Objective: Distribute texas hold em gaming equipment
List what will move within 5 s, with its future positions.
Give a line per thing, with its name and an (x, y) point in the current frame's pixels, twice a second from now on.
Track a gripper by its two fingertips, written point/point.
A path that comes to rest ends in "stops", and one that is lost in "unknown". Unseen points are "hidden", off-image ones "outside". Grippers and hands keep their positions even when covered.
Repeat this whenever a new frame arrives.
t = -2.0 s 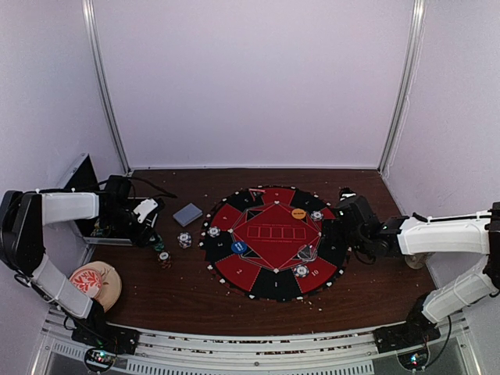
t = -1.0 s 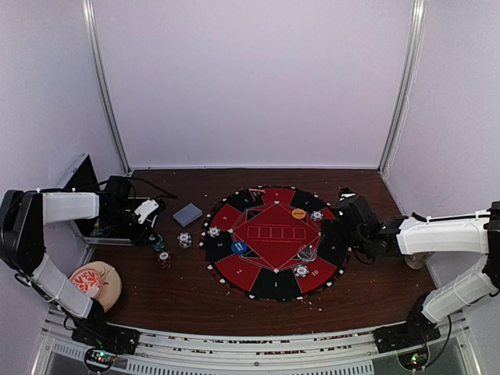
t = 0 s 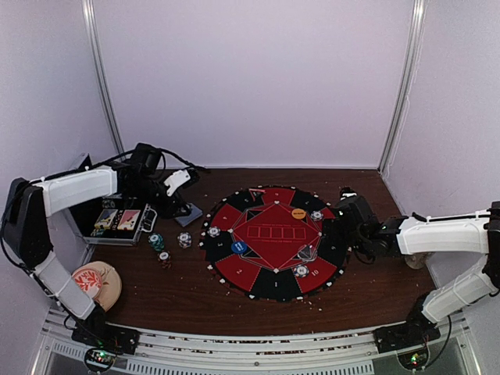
green poker chip: (185, 209) (203, 220) (221, 231) (225, 234) stops
left gripper: (184, 214)/(188, 205) (202, 225)/(206, 217) (219, 236)/(224, 228) (221, 233)/(226, 224) (218, 226)/(224, 217) (213, 217)/(220, 207) (182, 227)/(188, 216) (151, 239)/(156, 228) (152, 246)/(157, 234) stops

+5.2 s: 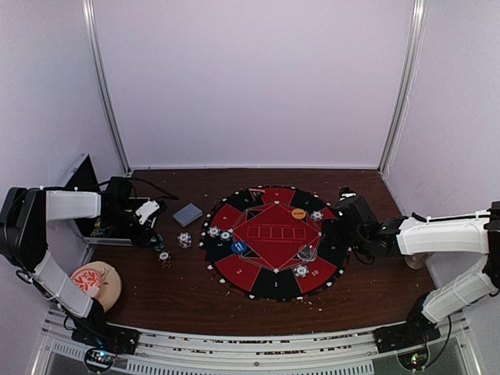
green poker chip: (155, 239) (155, 238) (156, 238) (158, 230) (183, 224) (254, 242) (303, 271) (309, 279) (312, 282) (328, 248) (314, 206)
left gripper: (154, 244)/(158, 235) (154, 243)/(158, 235) (155, 242)/(158, 234) (156, 235)/(160, 226) (181, 229)/(185, 220) (250, 248)/(256, 238) (298, 276)/(306, 267) (305, 284)/(312, 275) (309, 287)/(315, 278) (325, 254)/(330, 244) (311, 212)/(314, 201)
right gripper: (325, 237)/(324, 222) (325, 237)/(324, 222) (325, 237)/(324, 222) (325, 237)/(324, 222) (326, 236)/(326, 220) (336, 229)/(338, 212) (352, 223)/(357, 206) stops

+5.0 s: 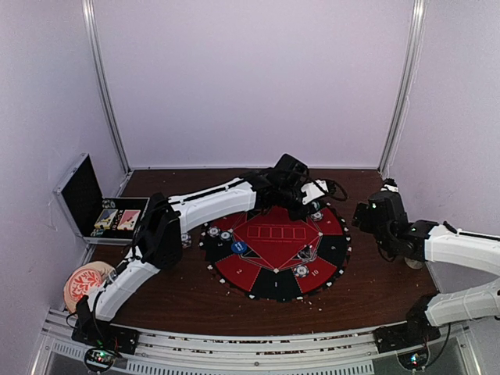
green poker chip: (314, 206) (305, 205) (314, 221) (311, 228) (311, 230) (311, 230) hidden hidden hidden hidden hidden
left gripper: (312, 212)/(315, 202) (303, 210)/(306, 200) (312, 226)/(315, 216) (309, 233)/(312, 223) (309, 236)/(312, 223) (309, 230)/(309, 219) (249, 210)/(252, 199) (204, 215)/(209, 205) (191, 226)/(199, 217) stops
right gripper: (353, 223)/(359, 206) (352, 225)/(357, 207) (351, 226)/(356, 208) (350, 226)/(355, 208) (350, 226)/(355, 208) (335, 225)/(337, 208) (307, 232)/(307, 215) (294, 236)/(294, 219) (295, 236)/(295, 219) (296, 235)/(296, 219) (299, 236)/(299, 220)

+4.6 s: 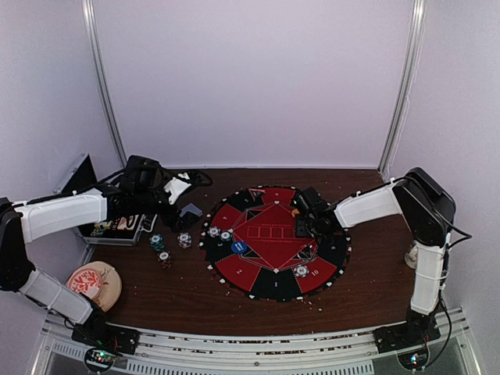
left gripper: (189, 227)/(198, 216) (188, 226)/(197, 216) (187, 226)/(197, 216) (187, 226)/(196, 216) (187, 226)/(196, 216) (187, 226)/(196, 216) (187, 226)/(196, 216) (178, 227)/(187, 217) (167, 229)/(174, 219) (156, 231)/(162, 221) (152, 241)/(157, 230)
right gripper: (297, 235)/(297, 220) (299, 236)/(299, 220) (302, 236)/(302, 222) (305, 235)/(305, 224) (316, 232)/(317, 221) (320, 216)/(320, 206) (318, 214)/(319, 204) (315, 217)/(315, 206) (311, 222)/(311, 207) (307, 226)/(307, 209) (300, 236)/(299, 219)

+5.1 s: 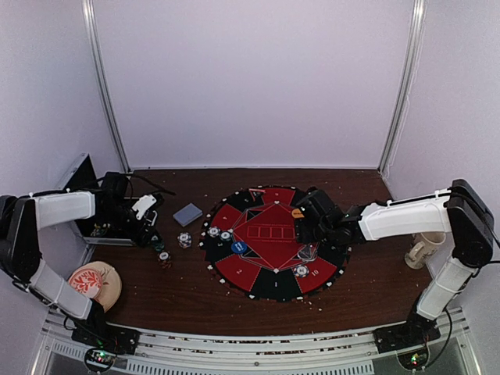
green poker chip: (155, 240) (155, 240) (155, 238) (154, 235) (156, 221) (224, 228) (283, 247) (307, 275) (310, 287) stops
left gripper: (152, 245)/(157, 233) (155, 248)/(160, 238) (154, 244)/(158, 235) (152, 240)/(156, 231) (155, 227)/(159, 218) (221, 234)/(225, 223) (279, 252)/(285, 242) (303, 280)/(311, 271) (306, 292)/(314, 283) stops
right gripper: (298, 240)/(296, 223) (298, 240)/(296, 223) (298, 240)/(296, 223) (298, 240)/(296, 223) (307, 235)/(306, 217) (341, 232)/(344, 214) (357, 230)/(362, 213) stops

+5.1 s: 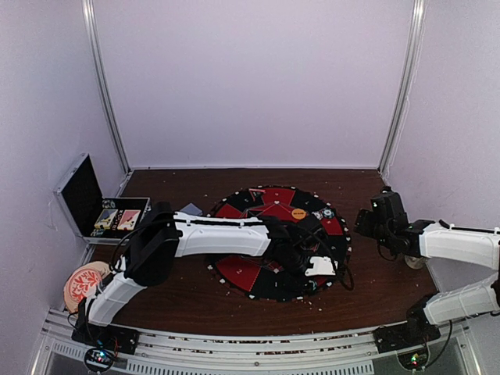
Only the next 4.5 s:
left gripper: (304, 292)/(315, 281) (290, 267)/(300, 258) (275, 242)/(285, 235) (230, 247)/(239, 239) (185, 253)/(192, 243) (157, 259)/(163, 248) (160, 264)/(165, 252) (162, 265)/(167, 252) (163, 263)/(166, 252) (163, 260)/(166, 251)
right gripper: (355, 230)/(360, 212) (353, 230)/(358, 212) (351, 231)/(355, 213) (347, 234)/(350, 215) (343, 238)/(345, 218) stops

